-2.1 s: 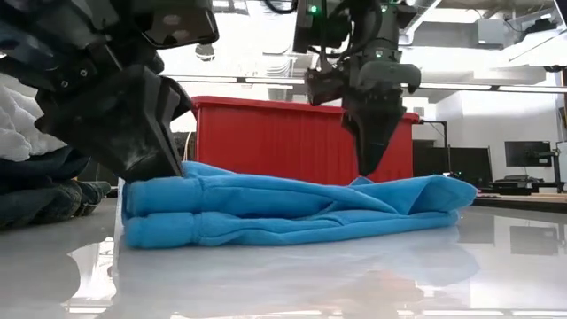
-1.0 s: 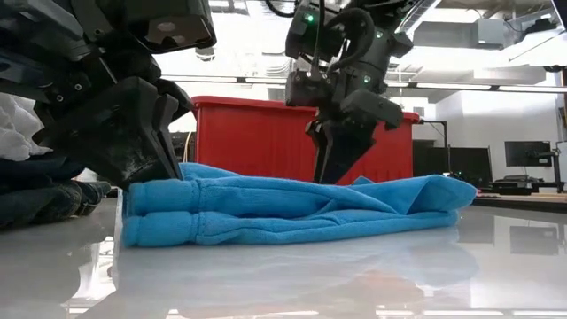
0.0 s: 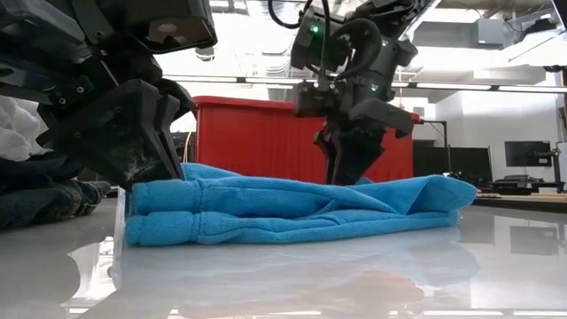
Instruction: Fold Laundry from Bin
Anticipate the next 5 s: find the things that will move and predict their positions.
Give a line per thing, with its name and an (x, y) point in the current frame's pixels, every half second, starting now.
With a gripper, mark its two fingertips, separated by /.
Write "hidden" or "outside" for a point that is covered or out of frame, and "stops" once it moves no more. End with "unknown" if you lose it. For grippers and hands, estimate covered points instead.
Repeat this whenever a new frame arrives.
blue sweatpants: (293, 208) (293, 208) (294, 208) (292, 206) (292, 206) (292, 206) (292, 206) (292, 206) (292, 206) (287, 207) (280, 208)
robot's right gripper: (335, 198)/(328, 197) (324, 197)/(319, 197) (326, 194)/(326, 194) (320, 184)/(318, 184) (387, 181)/(384, 185) (363, 179)/(365, 184) (362, 180)/(360, 185) (375, 204)/(372, 206) (374, 205)/(374, 205) (346, 173)/(346, 173) (355, 169)/(353, 173)

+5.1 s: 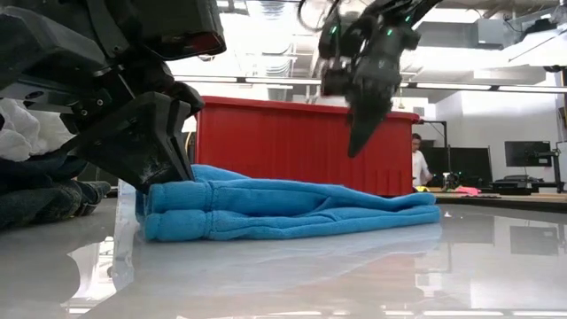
blue sweatpants: (279, 208) (290, 206) (290, 204) (290, 203) (290, 203) (290, 203) (281, 201) stops
robot's left gripper: (208, 198)/(208, 198) (237, 186)/(237, 186) (282, 147)/(282, 147) (271, 25)/(273, 21) (258, 37)/(259, 29) (289, 138)/(289, 137) (285, 191)/(285, 191) (274, 201)/(274, 201) stops
robot's right gripper: (354, 158)/(352, 163) (382, 69)/(363, 86) (403, 134)/(369, 144) (366, 123)/(348, 134) (372, 101)/(354, 122) outside/(515, 119) (386, 61)/(362, 78) (333, 164)/(311, 151) (323, 202)/(298, 177) (305, 214)/(283, 185) (301, 249)/(284, 216)

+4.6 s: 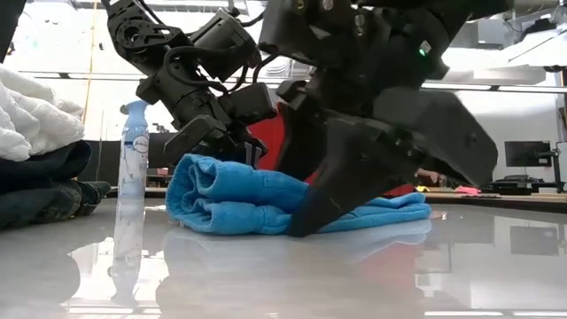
blue sweatpants: (279, 200) (280, 202) (281, 202) (281, 202) (287, 188) (288, 175) (307, 171) (316, 167) (333, 171) (360, 169) (376, 167)
robot's left gripper: (276, 199)/(276, 199) (278, 198)/(278, 198) (278, 198)/(278, 198) (276, 198)/(276, 198) (270, 201)/(270, 201) (263, 203)/(263, 203) (254, 200)/(254, 199) (248, 190)/(248, 190) (277, 158)/(277, 158) (320, 134)/(319, 134) (368, 172)/(368, 172)
robot's right gripper: (305, 233)/(280, 200) (303, 249)/(287, 220) (314, 279)/(307, 264) (297, 239)/(297, 238) (293, 201)/(293, 201) (317, 160)/(318, 161) (333, 148)/(334, 149) (341, 140)/(342, 140) (337, 138)/(339, 138) (357, 128)/(358, 129) (367, 120)/(368, 121)

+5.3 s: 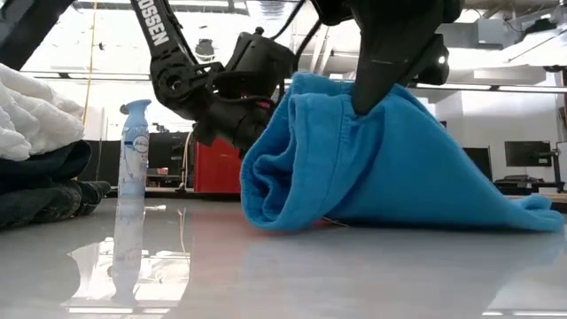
blue sweatpants: (375, 165) (382, 166) (388, 169) (397, 177) (396, 181) (395, 185) (395, 185) (396, 185) (397, 185) (397, 187) (398, 191)
robot's left gripper: (372, 182)/(372, 182) (325, 242)/(325, 242) (306, 247)/(306, 247) (299, 246)/(299, 246) (301, 246)/(301, 245) (301, 245)/(301, 245) (301, 245)/(301, 245) (304, 243)/(304, 243) (305, 242)/(305, 242) (306, 241)/(306, 241) (311, 238)/(311, 238)
robot's right gripper: (361, 113)/(362, 114) (388, 121)/(389, 122) (391, 133)/(392, 133) (407, 142)/(408, 142) (428, 161)/(431, 161) (450, 162)/(463, 160) (411, 80)/(417, 87) (360, 91)/(360, 92) (412, 182)/(412, 182) (395, 155)/(395, 155) (376, 144)/(376, 144)

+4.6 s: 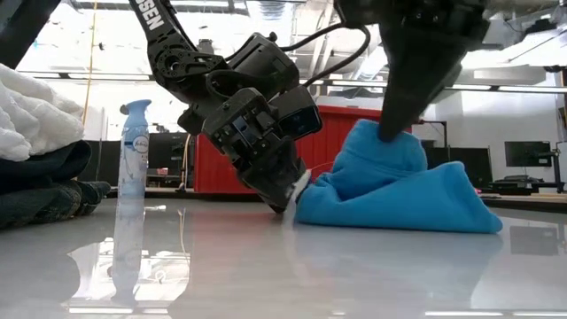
blue sweatpants: (397, 188) (398, 192) (397, 196) (391, 196) (400, 197) (408, 198) (408, 198) (406, 198) (405, 198) (405, 201) (396, 202)
robot's left gripper: (307, 241)/(307, 241) (311, 238)/(311, 238) (314, 232)/(314, 232) (323, 195)/(323, 195) (323, 198)/(323, 197) (329, 165)/(329, 165) (324, 112)/(321, 94) (327, 148)/(333, 118) (346, 165)/(357, 138) (361, 200)/(376, 177) (337, 205)/(353, 187)
robot's right gripper: (389, 144)/(389, 144) (368, 145)/(369, 145) (360, 139)/(360, 139) (394, 112)/(394, 112) (428, 198)/(429, 197) (436, 210)/(437, 210) (438, 211)/(438, 211) (435, 212)/(436, 212) (431, 215)/(431, 215) (424, 216)/(424, 216) (422, 215)/(422, 215)

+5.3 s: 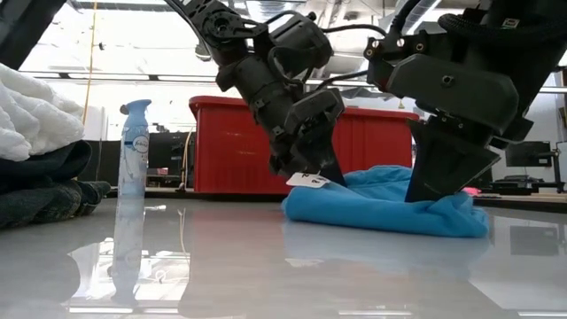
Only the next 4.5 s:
blue sweatpants: (387, 201) (387, 202) (392, 202) (399, 206) (361, 196) (337, 144) (222, 55) (120, 10) (40, 18) (3, 37)
robot's left gripper: (331, 192)/(346, 180) (329, 200)/(343, 189) (324, 226)/(339, 215) (341, 234)/(342, 231) (330, 185)/(331, 182) (318, 108)/(319, 105) (234, 25)/(235, 22) outside outside outside
robot's right gripper: (418, 222)/(419, 221) (418, 223)/(418, 222) (421, 226)/(421, 226) (420, 227)/(420, 226) (432, 76)/(432, 77) (467, 50)/(467, 51) (483, 41)/(483, 42) (482, 40)/(482, 41) (475, 26)/(475, 27) (442, 27)/(442, 28)

